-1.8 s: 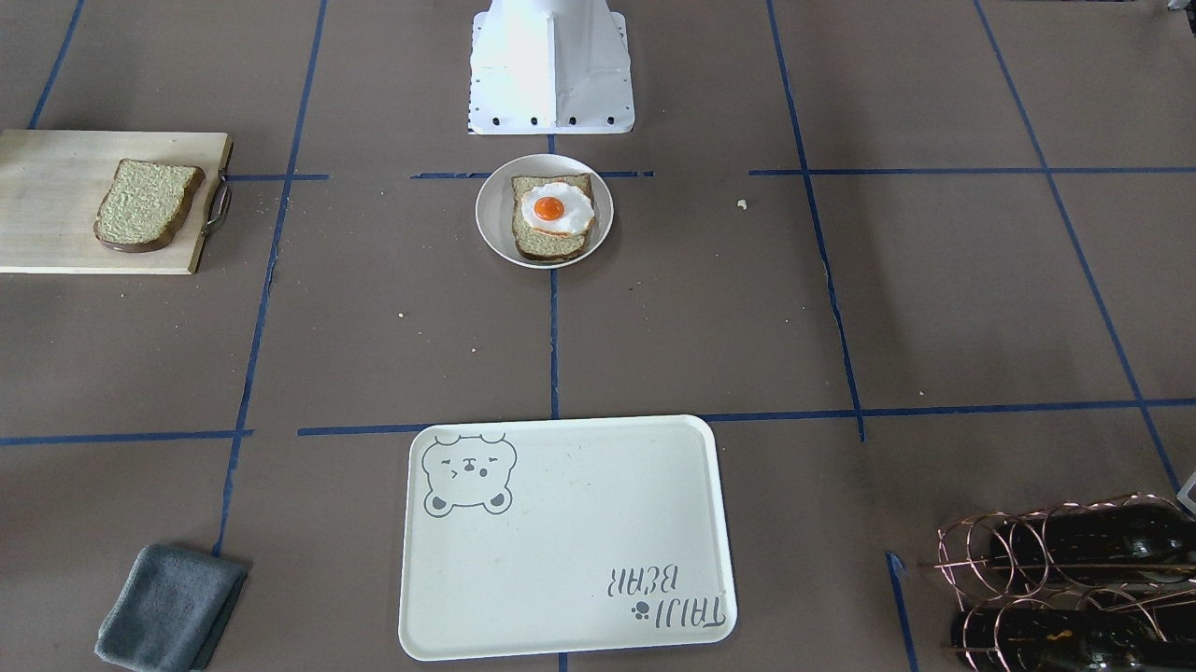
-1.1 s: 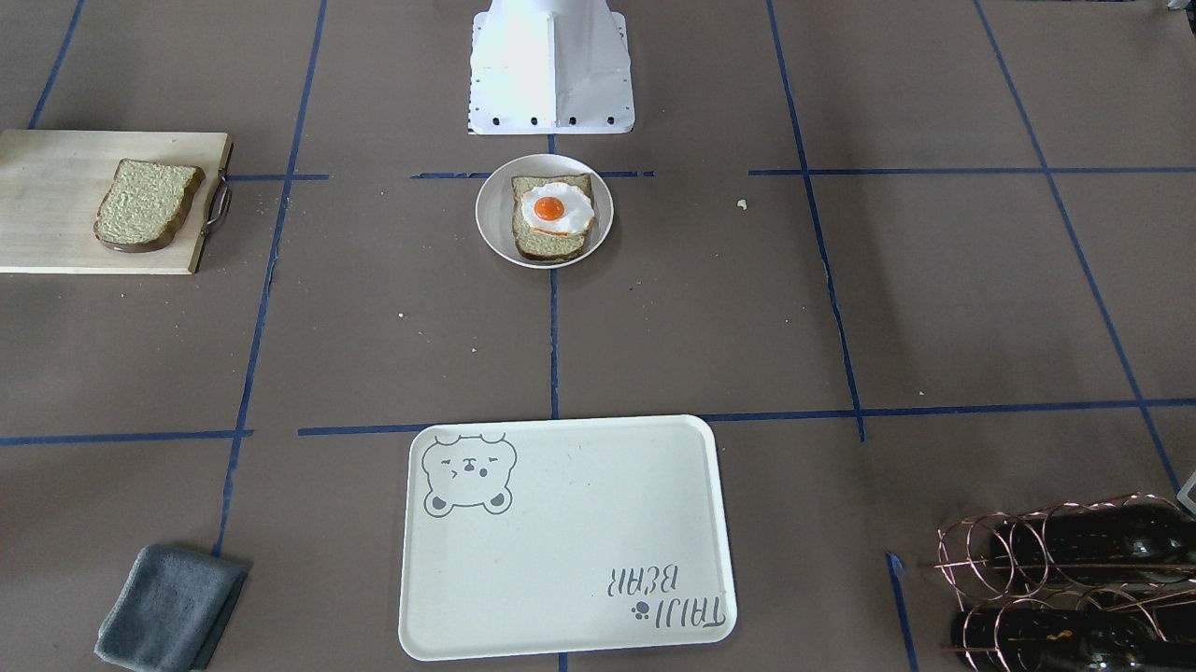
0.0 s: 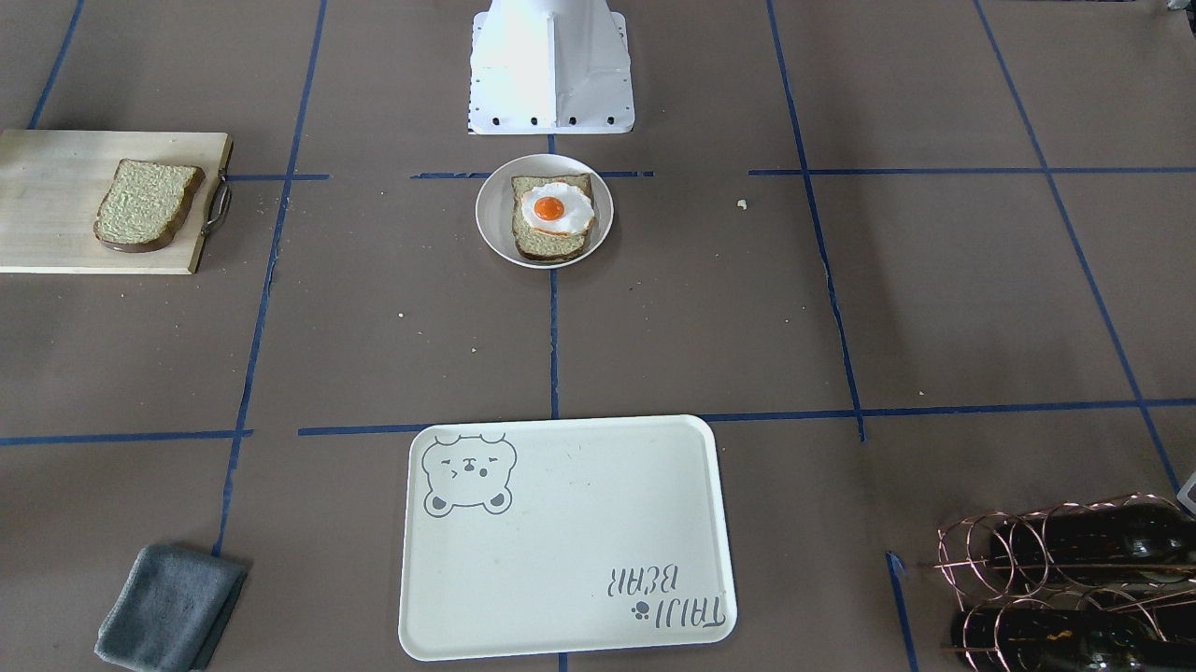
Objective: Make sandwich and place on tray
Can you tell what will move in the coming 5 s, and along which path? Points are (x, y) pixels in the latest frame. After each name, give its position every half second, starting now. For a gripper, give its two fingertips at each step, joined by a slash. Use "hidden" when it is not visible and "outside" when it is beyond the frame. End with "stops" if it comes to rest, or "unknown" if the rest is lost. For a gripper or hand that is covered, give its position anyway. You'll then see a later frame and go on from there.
plain bread slice: (148, 203) (148, 203) (148, 203) (149, 203) (151, 203) (154, 203) (172, 200) (190, 196) (209, 193) (324, 215) (444, 223)
robot's right gripper: outside (20, 184)/outside (93, 204)/(47, 212) (111, 208)/(76, 215) (123, 211)/(93, 217) (119, 214)/(110, 216) (121, 209)/(120, 209) (125, 185)/(124, 185) (173, 201)/(172, 201) (296, 229)/(295, 230) (451, 231)/(450, 231)

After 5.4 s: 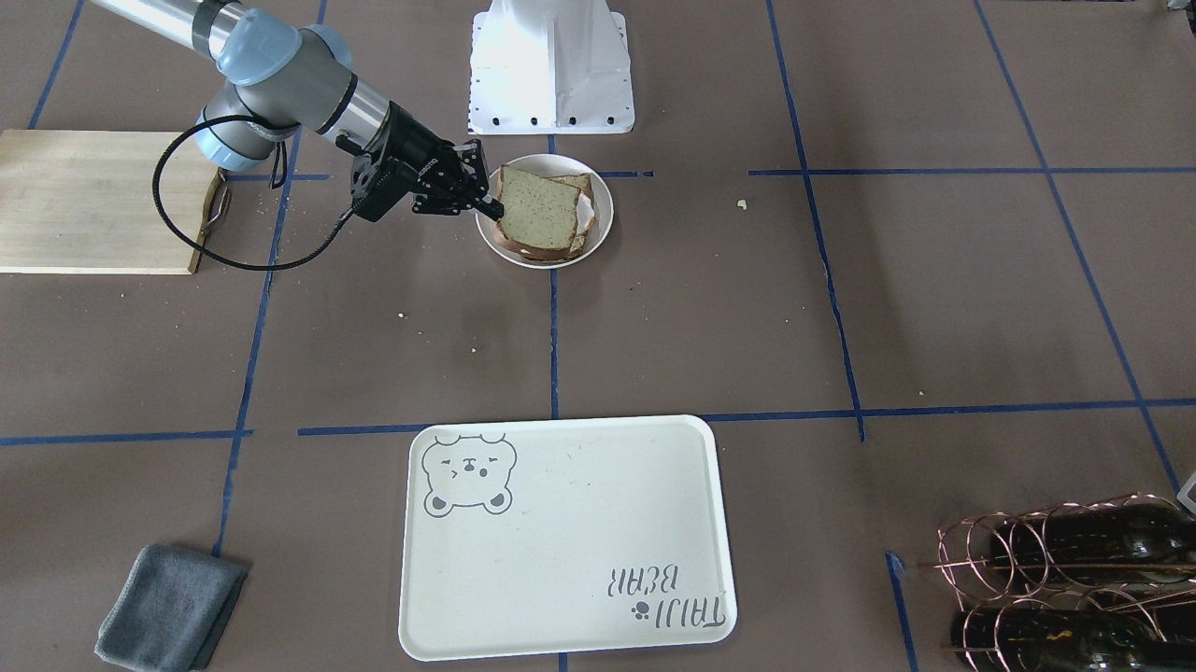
plain bread slice: (538, 209) (546, 203) (554, 196) (564, 165) (567, 177) (569, 191) stops
robot's left gripper: outside outside outside outside outside outside outside outside outside outside outside/(1160, 184)
robot's right gripper: (496, 216)/(495, 217) (513, 204)/(512, 204) (520, 190)/(519, 191) (527, 170)/(526, 171) (524, 182)/(523, 183) (532, 199)/(531, 200) (532, 205)/(530, 206) (533, 208)/(502, 230) (455, 264)/(395, 278) (292, 293)/(221, 309) (36, 277)/outside

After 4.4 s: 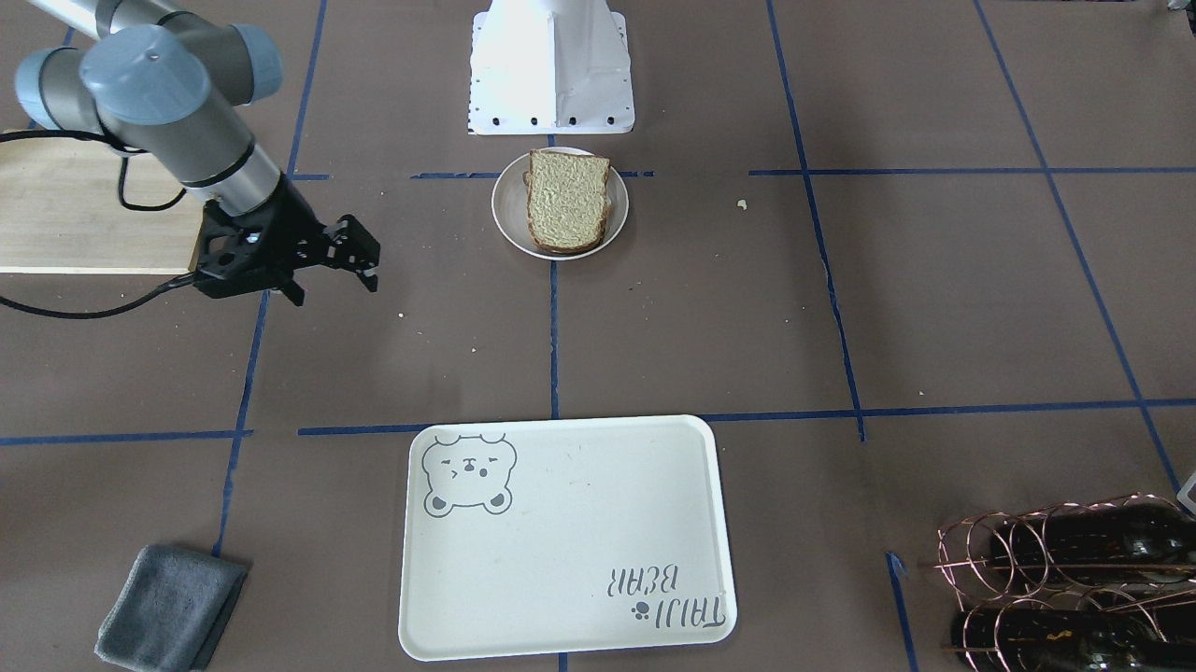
plain bread slice: (568, 200) (568, 200) (568, 200) (568, 200) (568, 200) (568, 200) (568, 200) (567, 199) (565, 198) (562, 211) (554, 279)
round white plate: (559, 203) (559, 203) (559, 203) (559, 203) (559, 203) (559, 203) (559, 203) (558, 203) (557, 202) (554, 215) (546, 281)
bread slice with egg topping: (568, 209) (568, 209) (568, 209) (568, 209) (568, 209) (568, 209) (568, 209) (567, 209) (565, 208) (561, 220) (554, 285)
robot's left gripper: outside outside/(1180, 187) (1123, 230)/(1051, 175) (923, 237)/(865, 188) (790, 242)/(734, 212) (685, 214)/(642, 203) (641, 218)/(621, 214) (626, 216)/(612, 213) (614, 210)/(611, 209) (604, 209)/(601, 208) (615, 264)/(612, 264)
robot's right gripper: (328, 290)/(259, 305) (86, 285)/(4, 306) outside outside outside outside stops

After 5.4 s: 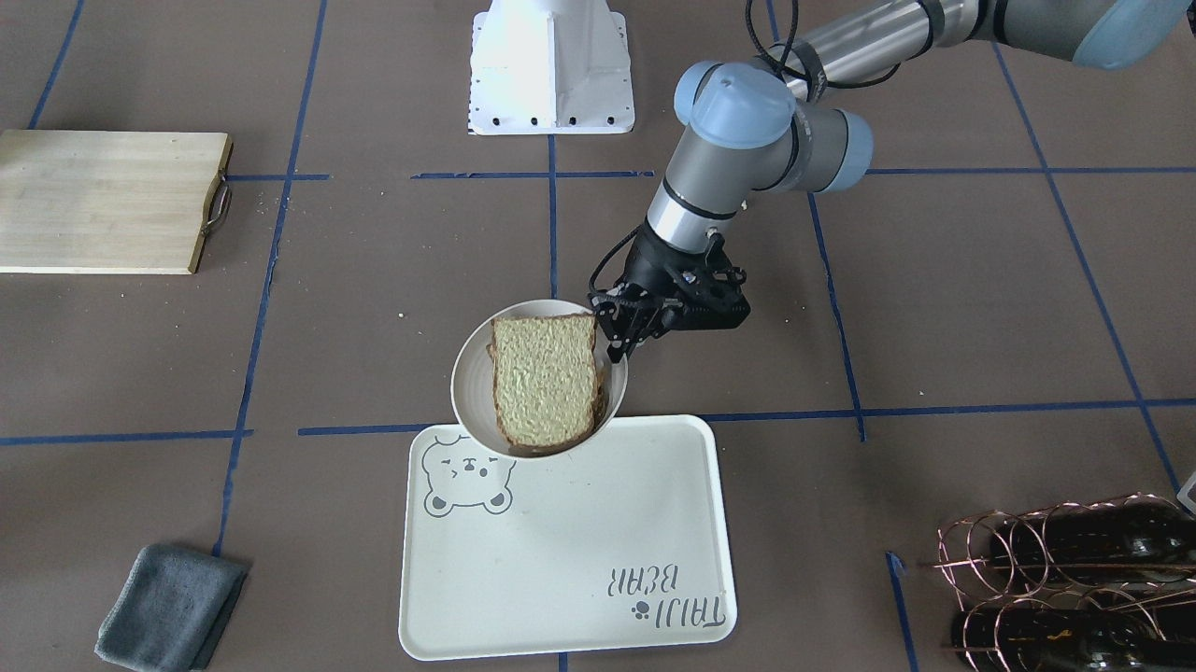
plain bread slice: (546, 381) (551, 481) (556, 550) (557, 557) stops
round white plate: (538, 379) (545, 478) (550, 545) (552, 549) stops
bread slice with egg topping: (548, 385) (553, 482) (557, 545) stops
robot's left gripper: (610, 357)/(607, 357) (605, 491)/(602, 491) (622, 527)/(618, 528) (631, 525)/(600, 530) (698, 507)/(623, 509) (817, 414)/(734, 403) (1095, 348)/(996, 331) outside/(1187, 248) outside outside outside

